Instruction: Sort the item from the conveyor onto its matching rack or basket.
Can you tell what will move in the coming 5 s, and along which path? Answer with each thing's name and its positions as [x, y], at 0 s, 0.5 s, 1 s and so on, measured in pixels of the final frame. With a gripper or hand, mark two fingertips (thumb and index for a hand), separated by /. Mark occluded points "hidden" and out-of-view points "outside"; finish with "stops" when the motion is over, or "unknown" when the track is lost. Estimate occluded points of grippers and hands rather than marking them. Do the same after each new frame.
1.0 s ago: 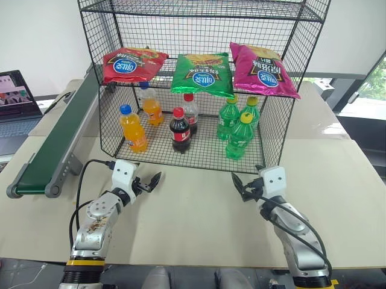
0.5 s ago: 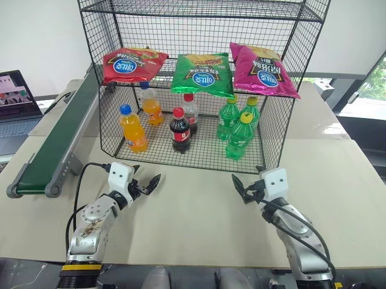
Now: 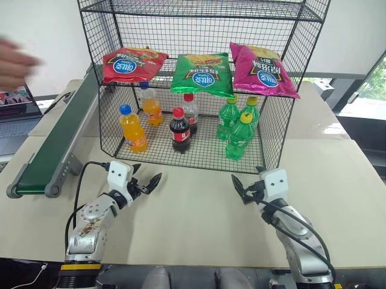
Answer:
red chip bag: [133, 65] [103, 35] [94, 54] [86, 74] [74, 90] [63, 105] [50, 126] [34, 151] [20, 179] [12, 165] [66, 88]
left gripper: [162, 173]/[141, 164] [162, 172]/[141, 163] [159, 172]/[138, 163] [156, 172]/[135, 164] [134, 165]/[113, 161] [22, 158]/[16, 164] [10, 175]/[19, 198] [19, 173]/[28, 195] [15, 175]/[19, 191] outside [63, 80]/[65, 86]
right gripper: [232, 174]/[256, 167] [230, 174]/[254, 166] [229, 174]/[253, 165] [227, 173]/[252, 165] [212, 166]/[233, 152] [169, 154]/[179, 125] [160, 157]/[168, 126] [160, 161]/[166, 123] [158, 157]/[164, 119] [158, 154]/[165, 117] [181, 116]/[204, 88]
human hand: [19, 46]/[41, 61] [77, 12]/[87, 20] [79, 45]/[87, 52] [81, 77]/[86, 84] outside outside outside outside outside outside outside

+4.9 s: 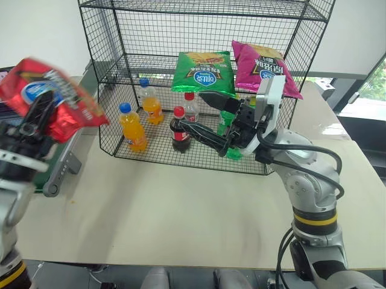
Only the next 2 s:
red chip bag: [53, 99] [119, 45] [139, 62] [144, 60] [148, 59]
left gripper: [50, 92]/[52, 98] [113, 33]/[115, 39] [128, 57]/[129, 63] [128, 52]/[133, 71] [121, 51]/[131, 82]
right gripper: [176, 122]/[198, 94] [198, 89]/[227, 63] [198, 93]/[230, 65] [196, 94]/[227, 66] [194, 96]/[224, 68]

